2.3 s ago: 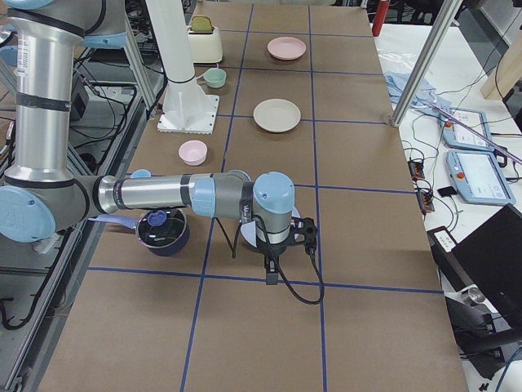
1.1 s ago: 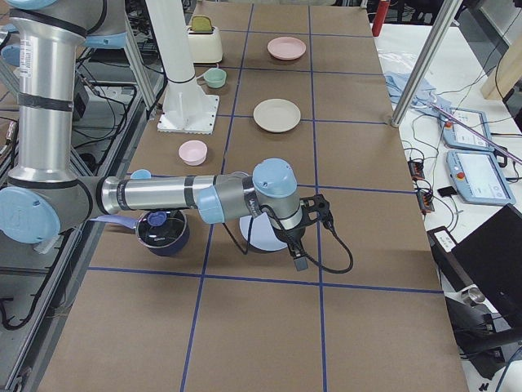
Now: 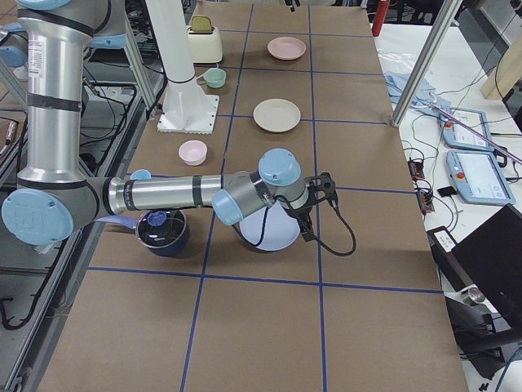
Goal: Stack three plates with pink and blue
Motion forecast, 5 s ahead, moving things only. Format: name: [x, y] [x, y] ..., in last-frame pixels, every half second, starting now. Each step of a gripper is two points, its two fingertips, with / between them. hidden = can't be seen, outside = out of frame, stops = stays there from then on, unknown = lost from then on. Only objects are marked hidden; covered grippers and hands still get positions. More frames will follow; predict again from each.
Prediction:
pink plate: [286, 48] [286, 48] [286, 48] [286, 48] [286, 49] [293, 52] [295, 73] [282, 96] [277, 108] [277, 114] [277, 114]
robot's left gripper: [299, 14]/[294, 19] [292, 29]/[290, 34] [290, 38]/[288, 44] [290, 45]/[290, 47] [291, 45]/[291, 45] [299, 44]/[299, 45] [301, 64]/[301, 64] [283, 89]/[283, 89] [280, 100]/[280, 100] [277, 99]/[276, 102] [291, 77]/[287, 83]

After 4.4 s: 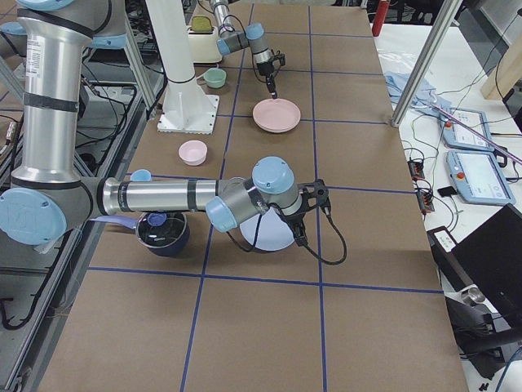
blue plate: [270, 223] [270, 223] [270, 223] [270, 223] [270, 223] [273, 216] [289, 178] [305, 140] [290, 122] [277, 109] [277, 110]
robot's left gripper: [277, 101]/[277, 103] [287, 82]/[284, 88] [299, 64]/[294, 70] stops
robot's right gripper: [297, 213]/[304, 240] [298, 209]/[303, 235] [290, 214]/[290, 239] [277, 235]/[277, 257] [271, 243]/[270, 259] [272, 246]/[272, 248] [289, 214]/[289, 215] [308, 165]/[308, 166] [287, 130]/[287, 131] [276, 124]/[276, 126] [281, 118]/[280, 130]

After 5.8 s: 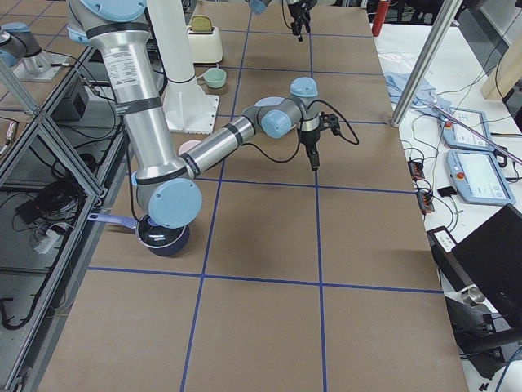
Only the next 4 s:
robot's left gripper: [309, 38]/[302, 47] [306, 12]/[301, 19] [302, 6]/[301, 13] outside/[299, 0] outside/[291, 1] outside/[289, 4] stops
robot's right gripper: [309, 155]/[314, 171] [295, 204]/[304, 227] [269, 247]/[272, 274] [268, 252]/[270, 279] [269, 250]/[272, 278] stops

